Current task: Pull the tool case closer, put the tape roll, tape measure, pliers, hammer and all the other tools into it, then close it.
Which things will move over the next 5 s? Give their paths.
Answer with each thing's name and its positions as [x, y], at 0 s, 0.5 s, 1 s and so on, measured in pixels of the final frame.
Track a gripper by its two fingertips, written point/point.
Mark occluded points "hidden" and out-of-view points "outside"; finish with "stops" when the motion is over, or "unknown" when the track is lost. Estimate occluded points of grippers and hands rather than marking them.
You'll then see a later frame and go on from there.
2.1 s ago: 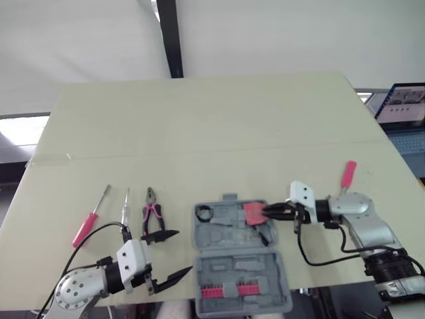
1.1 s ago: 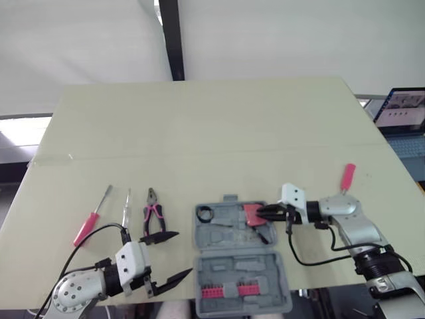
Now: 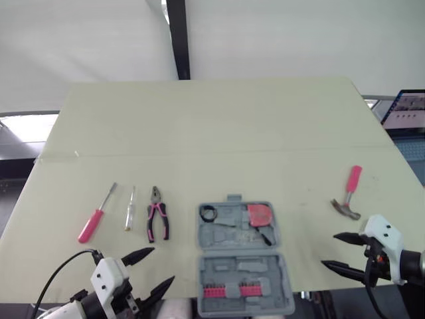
pink and black pliers: [157, 214] [157, 214] [157, 214] [157, 214] [157, 214] [158, 214] [160, 213] [162, 212] [164, 211] [156, 192] [184, 202]
left gripper: [155, 248]/[175, 276] [156, 245]/[178, 272] [158, 235]/[181, 260] [137, 226]/[165, 236] [136, 219]/[165, 222] [140, 211]/[167, 211] [145, 208]/[168, 207] [150, 208]/[169, 207] [155, 207]/[171, 207] [149, 185]/[165, 186] [187, 194]/[193, 206]
right gripper: [333, 236]/[321, 261] [329, 236]/[317, 261] [324, 230]/[313, 256] [313, 217]/[305, 248] [313, 212]/[306, 243] [318, 209]/[311, 241] [320, 209]/[313, 242] [319, 210]/[311, 243] [318, 211]/[309, 244] [313, 204]/[304, 237] [290, 204]/[284, 236]

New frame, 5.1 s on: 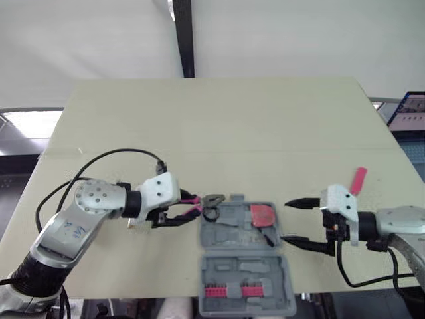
pink and black pliers: [191, 205] [210, 212] [225, 217] [225, 218] [226, 218] [232, 217] [241, 219] [239, 225] [232, 231] [229, 234] [229, 235]
left gripper: [197, 197]/[201, 212] [215, 203]/[217, 220] [229, 208]/[231, 226] [230, 209]/[232, 226] [226, 204]/[228, 224] [204, 174]/[213, 204] [166, 200]/[178, 235] [161, 226]/[168, 268] [165, 229]/[172, 272] [167, 228]/[175, 271] [168, 226]/[176, 269]
right gripper: [284, 204]/[279, 237] [260, 203]/[255, 238] [240, 204]/[237, 237] [239, 210]/[237, 227] [242, 212]/[240, 227] [251, 210]/[251, 228] [259, 212]/[259, 228] [257, 215]/[259, 232] [251, 220]/[254, 237] [248, 223]/[250, 239] [245, 219]/[249, 245]

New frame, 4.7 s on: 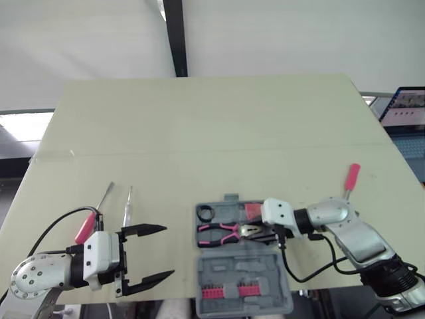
left gripper: [167, 228]/[175, 270] [169, 225]/[176, 268] [171, 223]/[179, 265] [172, 221]/[180, 263] [173, 219]/[182, 260] [175, 215]/[184, 256] [177, 211]/[187, 253] [174, 209]/[188, 243] [145, 227]/[165, 253] [141, 245]/[159, 274] [156, 249]/[165, 263]
right gripper: [248, 223]/[250, 239] [242, 217]/[249, 250] [237, 228]/[237, 233] [232, 227]/[233, 232] [230, 227]/[231, 231] [230, 228]/[231, 232] [230, 229]/[231, 233] [246, 223]/[246, 227] [311, 222]/[303, 249] [327, 244]/[319, 271] [313, 246]/[309, 260]

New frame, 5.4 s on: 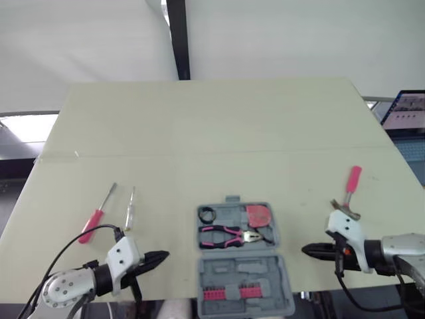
grey tool case: [242, 257] [242, 257] [242, 257] [243, 256] [242, 253] [241, 247] [239, 240] [238, 234] [237, 231] [236, 229] [235, 228]
pink and black pliers: [230, 237] [230, 237] [230, 236] [230, 235] [230, 232] [229, 226] [228, 221] [227, 216] [227, 213] stops
pink tape measure: [258, 215] [258, 215] [258, 215] [259, 215] [259, 211] [257, 207] [256, 202] [255, 196] [254, 195] [253, 193] [252, 192]
black tape roll: [207, 215] [207, 215] [207, 215] [208, 214] [208, 211] [207, 205] [206, 201] [206, 196] [205, 194] stops
left gripper: [169, 253]/[169, 255] [186, 253]/[186, 255] [199, 250]/[200, 252] [203, 251]/[204, 253] [204, 248]/[205, 250] [203, 241]/[204, 243] [203, 235]/[203, 237] [203, 230]/[203, 232] [201, 226]/[202, 228] stops
right gripper: [301, 249]/[301, 251] [295, 250]/[295, 252] [288, 249]/[288, 251] [280, 247]/[280, 249] [275, 244]/[275, 246] [273, 239]/[273, 241] [271, 233]/[271, 235] [269, 226]/[269, 228] [267, 224]/[267, 226] [266, 223]/[266, 225] [265, 221]/[265, 223]

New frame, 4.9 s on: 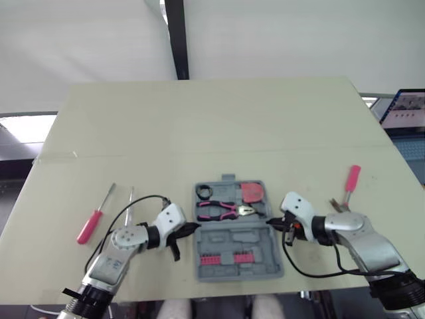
left gripper: [201, 224]/[201, 226] [199, 222]/[200, 224] [190, 224]/[191, 226] [160, 232]/[174, 244] [131, 241]/[158, 262] [120, 235]/[149, 249] [109, 229]/[140, 237] [104, 217]/[135, 217] [114, 201]/[149, 200] [113, 209]/[143, 208] [122, 208]/[139, 207]
right gripper: [266, 221]/[266, 223] [264, 220]/[264, 222] [272, 223]/[272, 225] [301, 227]/[295, 239] [330, 231]/[318, 253] [322, 221]/[312, 248] [314, 212]/[307, 243] [309, 201]/[303, 235] [310, 201]/[303, 234] stops

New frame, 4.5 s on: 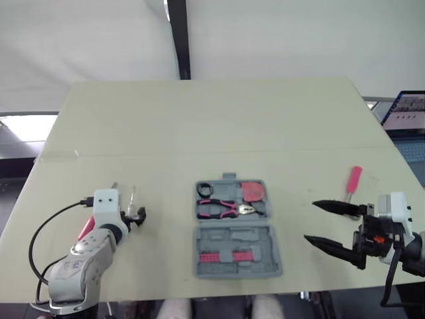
clear tester screwdriver: [130, 209] [132, 207] [139, 207] [167, 213] [207, 228] [223, 225] [229, 230] [230, 230] [233, 230] [232, 228] [230, 226]
left gripper: [113, 209]/[143, 208] [122, 208]/[139, 207] [136, 208]/[140, 209] [163, 215]/[166, 219] [199, 227]/[202, 233] [214, 223]/[216, 228] [221, 227]/[223, 232] [222, 227]/[224, 233] [225, 227]/[227, 232] stops
right gripper: [312, 203]/[303, 235] [313, 201]/[304, 233] [314, 200]/[305, 232] [313, 202]/[304, 234] [309, 203]/[301, 236] [310, 207]/[301, 240] [313, 208]/[304, 241] [313, 211]/[303, 243] [316, 213]/[306, 247] [319, 219]/[311, 254] [319, 217]/[310, 252]

